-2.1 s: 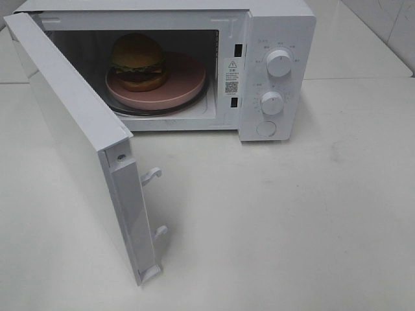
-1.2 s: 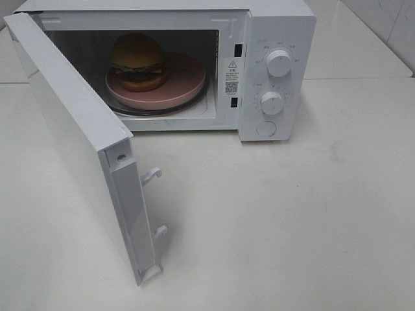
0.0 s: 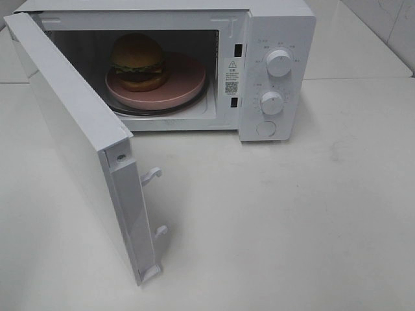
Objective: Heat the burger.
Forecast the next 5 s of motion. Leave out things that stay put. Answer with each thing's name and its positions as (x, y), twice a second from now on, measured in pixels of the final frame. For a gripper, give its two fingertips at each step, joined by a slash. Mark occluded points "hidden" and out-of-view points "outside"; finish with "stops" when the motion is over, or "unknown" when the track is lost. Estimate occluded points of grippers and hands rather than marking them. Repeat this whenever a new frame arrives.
white microwave door: (88, 139) (88, 139) (88, 139) (88, 139) (88, 139) (101, 127) (135, 95) (136, 82) (136, 80) stops
left gripper: outside outside outside outside (23, 126)/(32, 161) (59, 114)/(75, 143) (104, 93)/(128, 117) (140, 71)/(171, 91) (175, 79)/(206, 94) (189, 97)/(210, 114) (203, 114)/(215, 133)

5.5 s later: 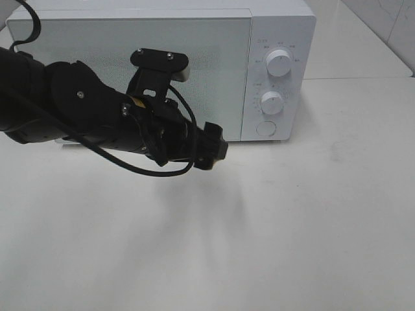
left gripper: (217, 132)/(219, 153) (141, 123)/(150, 156) (66, 115)/(80, 160) outside outside outside outside outside outside outside outside

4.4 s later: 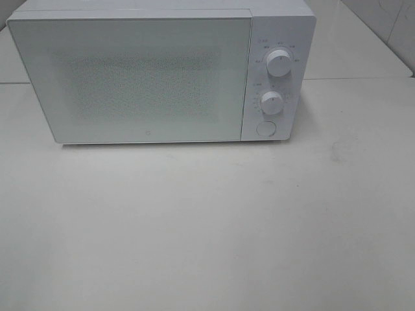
right gripper: outside outside outside outside outside (381, 103)/(412, 96) (353, 116)/(399, 110) (316, 129)/(369, 126) (278, 131)/(328, 128) (267, 124)/(313, 121) (258, 115)/(302, 113)

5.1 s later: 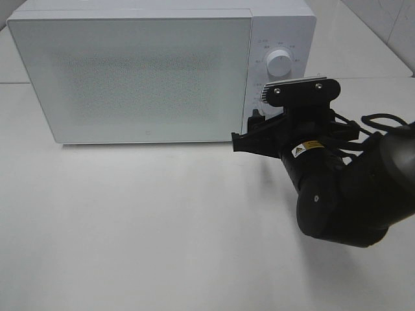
right gripper: (256, 113)/(300, 111) (250, 103)/(293, 102) (249, 102)/(289, 101) (257, 101)/(286, 102) (261, 101)/(284, 102) (262, 98)/(283, 106) (265, 94)/(279, 111) (272, 92)/(272, 114) (274, 91)/(269, 114) (272, 91)/(267, 117) (268, 89)/(265, 120)

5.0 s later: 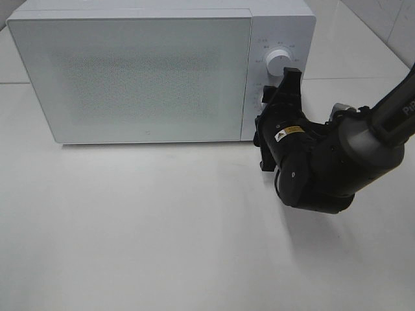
right gripper: (268, 89)/(265, 120) (266, 91)/(273, 130) (259, 119)/(269, 147) (307, 131)/(296, 161) (379, 130)/(348, 168) outside outside outside outside outside outside

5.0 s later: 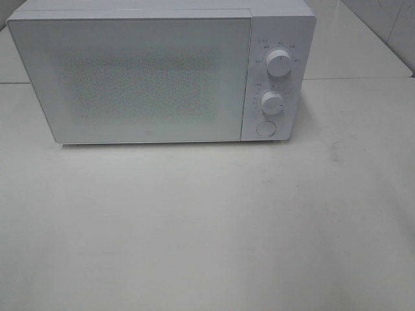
right gripper: outside (379, 68)/(412, 60) (346, 85)/(379, 78) (337, 118)/(383, 111) (317, 144)/(363, 139) (292, 158)/(338, 155) (286, 152)/(333, 152) (300, 148)/(321, 179) (298, 153)/(312, 187) (296, 157)/(303, 194) (278, 146)/(283, 175)

